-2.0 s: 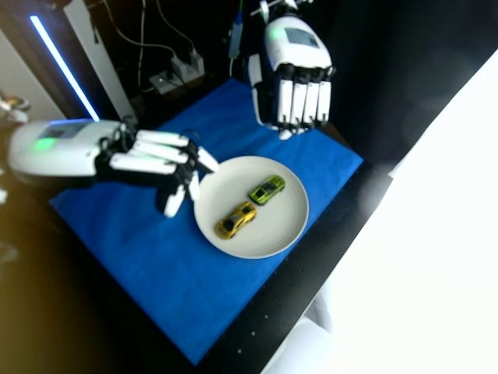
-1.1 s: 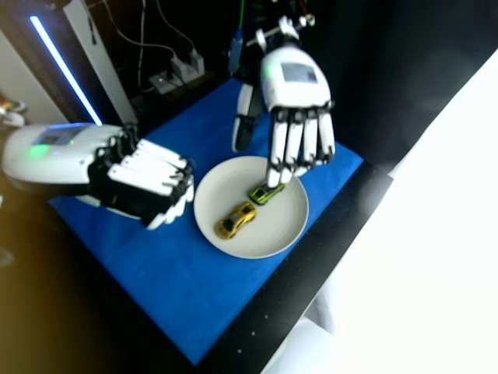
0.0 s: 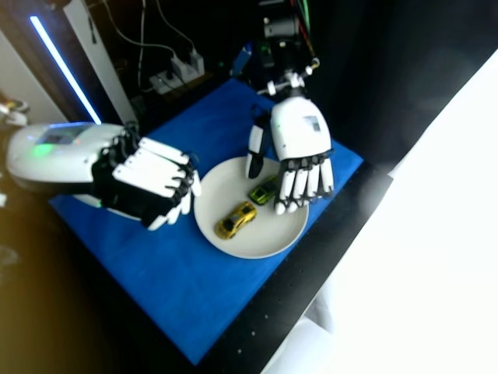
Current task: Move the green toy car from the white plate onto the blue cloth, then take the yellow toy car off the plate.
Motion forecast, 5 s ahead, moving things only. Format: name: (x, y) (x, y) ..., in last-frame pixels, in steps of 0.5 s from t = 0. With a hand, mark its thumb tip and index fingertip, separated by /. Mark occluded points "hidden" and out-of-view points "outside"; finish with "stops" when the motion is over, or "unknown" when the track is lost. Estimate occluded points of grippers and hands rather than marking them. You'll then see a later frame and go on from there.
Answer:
green toy car: (267, 190) (263, 190) (262, 194) (258, 172) (254, 150) (233, 118) (221, 113) (213, 125) (205, 141) stops
left robot hand: (145, 217)/(198, 193) (145, 216)/(198, 195) (145, 216)/(193, 195) (146, 215)/(193, 195) (147, 213)/(192, 195) (146, 217)/(195, 199) (146, 217)/(194, 202) (148, 216)/(193, 205) (149, 215)/(193, 207) (174, 216)/(214, 209) (199, 218)/(235, 210)
right robot hand: (251, 177)/(279, 213) (250, 180)/(275, 214) (261, 185)/(273, 200) (258, 165)/(267, 179) (254, 145)/(260, 158) (232, 112)/(234, 126) (219, 105)/(221, 121) (208, 101)/(223, 124) (198, 95)/(228, 127) (215, 98)/(235, 116) (232, 101)/(242, 106)

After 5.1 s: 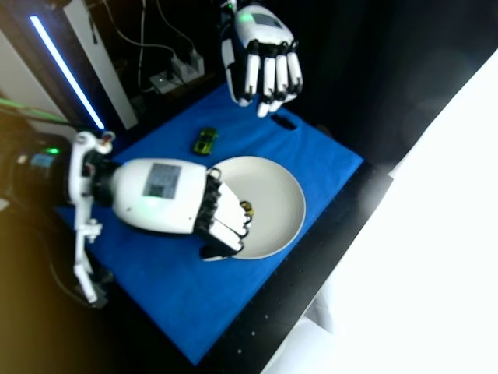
yellow toy car: (233, 221) (233, 221) (233, 221) (233, 221) (233, 221) hidden hidden hidden hidden hidden (172, 178)
left robot hand: (204, 218)/(240, 210) (209, 216)/(247, 214) (214, 217)/(253, 218) (216, 218)/(254, 219) (218, 217)/(254, 219) (220, 216)/(253, 219) (220, 217)/(251, 221) (222, 217)/(251, 223) (222, 217)/(238, 225) (196, 199)/(218, 202) (171, 182)/(199, 180)

